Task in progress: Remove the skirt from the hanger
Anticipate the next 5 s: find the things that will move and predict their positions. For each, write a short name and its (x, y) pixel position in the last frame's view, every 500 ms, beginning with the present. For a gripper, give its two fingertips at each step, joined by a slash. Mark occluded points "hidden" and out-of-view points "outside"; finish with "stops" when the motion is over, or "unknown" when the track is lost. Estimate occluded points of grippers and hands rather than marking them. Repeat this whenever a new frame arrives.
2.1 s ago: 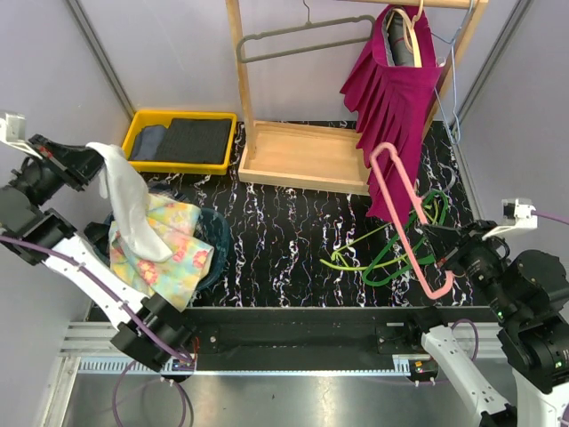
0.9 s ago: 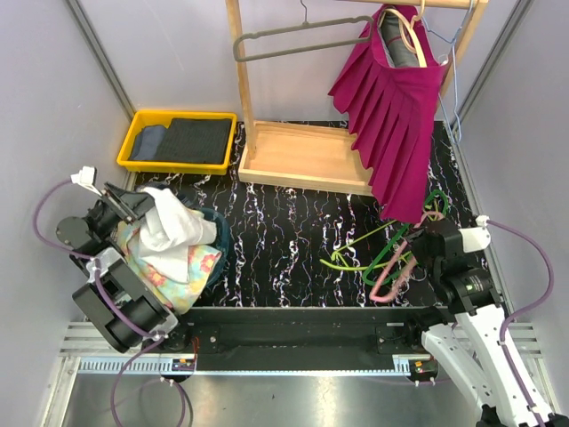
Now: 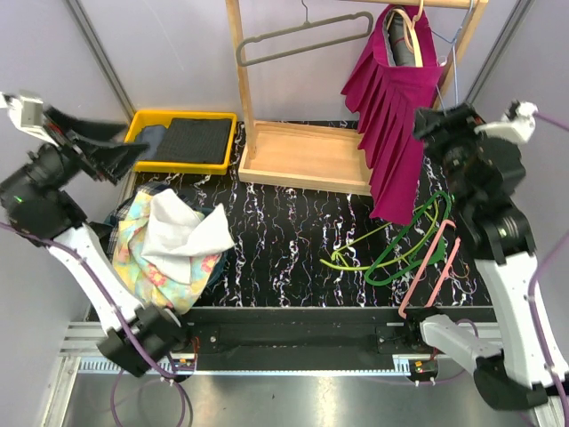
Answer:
magenta pleated skirt: (394, 108) (392, 107) (393, 108) (391, 107) (382, 101) (372, 96) (376, 96) (378, 123) (378, 131) (377, 133) (367, 109)
cream wooden hanger: (406, 43) (406, 43) hidden hidden (401, 38) (402, 36) (402, 36) (400, 58) (398, 64) (395, 64) (384, 43)
grey hanger: (305, 37) (305, 37) (305, 37) (305, 37) (305, 37) (305, 37) (305, 37) (299, 50) (300, 53) (302, 52) (295, 42)
robot's left gripper: (125, 122)/(145, 139) (167, 92)/(201, 99) (191, 170)/(224, 175) (187, 161)/(220, 168) (180, 150)/(215, 158) (176, 150)/(212, 159) (171, 154)/(208, 164) (174, 154)/(210, 165) (186, 143)/(219, 156) (178, 144)/(213, 159) (171, 145)/(208, 161)
robot's right gripper: (416, 109)/(438, 130) outside/(471, 10) (392, 15)/(429, 19) (398, 19)/(433, 24) (391, 39)/(417, 44) (395, 47)/(402, 49) (398, 37)/(406, 39) (392, 62)/(399, 63) (397, 131)/(404, 131) (388, 79)/(395, 80) (380, 55)/(387, 56)

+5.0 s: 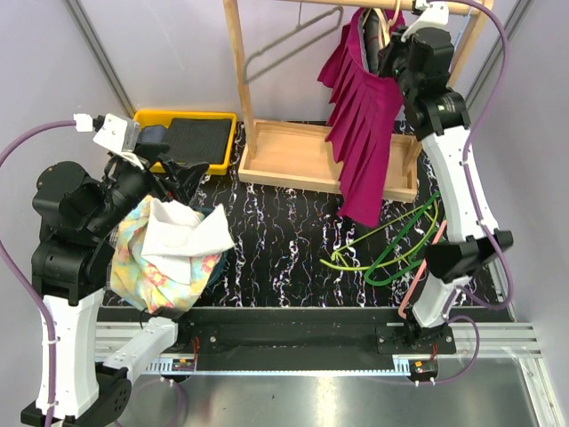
magenta pleated skirt: (366, 109) (371, 100) (368, 105) (372, 157) (362, 199) (301, 222) (310, 218) (319, 226) (308, 221) (297, 234) (298, 236)
cream wooden hanger: (384, 43) (387, 32) (388, 37) (378, 98) (367, 149) (355, 166) (352, 172) (345, 175) (340, 174) (317, 179) (317, 178)
grey hanger: (294, 42) (304, 44) (298, 42) (297, 41) (313, 38) (293, 38) (295, 40) (300, 43) (299, 44) stops
blue wire hanger: (452, 68) (452, 64) (452, 64) (450, 63) (449, 68) (447, 70) (441, 71) (438, 70) (446, 69) stops
robot's left gripper: (171, 145)/(207, 161) (169, 149)/(206, 164) (168, 150)/(205, 165) (170, 148)/(207, 164) (181, 148)/(215, 165) (208, 149)/(229, 169) (225, 163)/(230, 169) (222, 156)/(239, 184) (245, 138)/(256, 152) (247, 135)/(252, 150) (242, 149)/(247, 165)
robot's right gripper: (379, 53)/(386, 54) (381, 38)/(389, 39) (382, 45)/(389, 47) (378, 122)/(384, 122) (373, 169)/(377, 165) (363, 192)/(363, 187) (358, 190)/(360, 186) (352, 194)/(354, 191) (348, 195)/(349, 191) (326, 201)/(327, 198) (327, 199)/(328, 196)

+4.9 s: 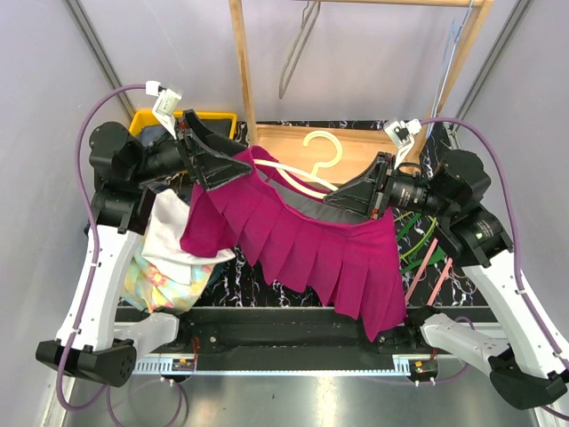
magenta pleated skirt: (298, 236) (298, 236) (278, 228) (252, 233) (215, 150) (264, 201) (274, 237) (264, 222) (255, 217) (260, 226) (269, 237)
cream wooden hanger: (316, 178) (320, 180) (299, 187) (292, 204) (284, 169) (326, 212) (335, 236) (332, 232) (321, 238) (327, 239) (338, 238)
robot's left gripper: (244, 147)/(250, 164) (243, 153)/(244, 154) (247, 145)/(247, 146) (247, 145)/(247, 146) (240, 148)/(240, 151) (240, 161)/(240, 162) (237, 150)/(243, 176) (229, 168)/(236, 186) (201, 133)/(202, 139) (165, 76)/(166, 77) (226, 173)/(225, 185)
robot's right gripper: (325, 199)/(327, 195) (329, 199)/(330, 196) (298, 204)/(300, 200) (249, 199)/(252, 195) (232, 128)/(236, 122) (293, 187)/(297, 181) (297, 233)/(300, 229) (310, 206)/(313, 200) (306, 203)/(309, 198) (315, 243)/(318, 239) (315, 217)/(317, 211)

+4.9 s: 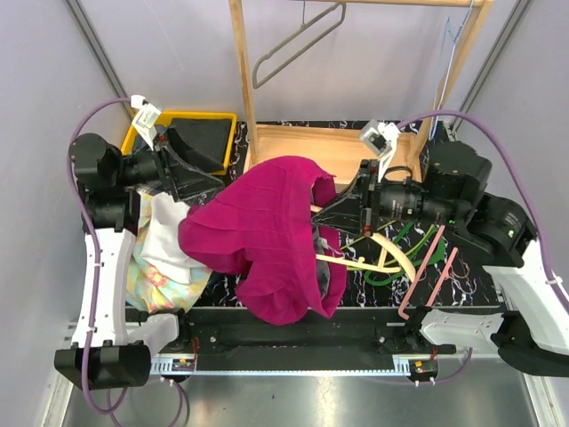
magenta pleated skirt: (269, 238) (275, 237) (285, 230) (282, 226) (275, 225) (278, 245) (283, 270) (283, 270) (283, 269) (278, 233) (210, 112)
cream wooden hanger: (336, 238) (343, 235) (347, 228) (351, 225) (360, 225) (355, 211) (380, 195) (426, 214) (431, 247) (425, 246) (425, 246)
white cloth: (178, 237) (178, 237) (179, 237) (179, 237) (178, 237) (183, 238) (189, 240) stops
robot's left gripper: (223, 166)/(223, 181) (237, 181)/(233, 189) (242, 181)/(236, 189) (244, 201)/(242, 204) (227, 166)/(225, 170) (224, 173)/(220, 185) (243, 230)/(242, 238) (262, 227)/(277, 250) (265, 231)/(276, 253) (281, 213)/(281, 213) (73, 121)/(74, 121)
robot's right gripper: (312, 219)/(315, 214) (318, 217)/(320, 211) (330, 210)/(333, 204) (327, 197)/(331, 190) (320, 189)/(324, 182) (348, 195)/(352, 189) (350, 167)/(356, 161) (475, 209)/(481, 214) (448, 209)/(463, 223) (436, 179)/(452, 194) (429, 176)/(446, 189)

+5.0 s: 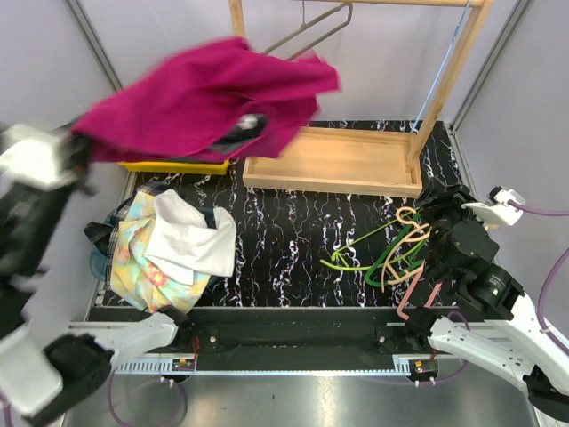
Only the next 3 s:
magenta pleated skirt: (212, 107) (170, 222) (160, 250) (160, 249) (157, 258) stops
robot's left gripper: (97, 115)/(98, 115) (93, 174)/(94, 174) (138, 152)/(138, 153) (135, 178)/(135, 178) (168, 240)/(168, 240) (162, 239)/(164, 242) (140, 195)/(169, 216)
robot's right gripper: (429, 176)/(446, 189) (425, 175)/(442, 186) (438, 177)/(454, 189) (436, 177)/(452, 188) (435, 173)/(452, 184) (438, 169)/(457, 181) (378, 151)/(421, 161)

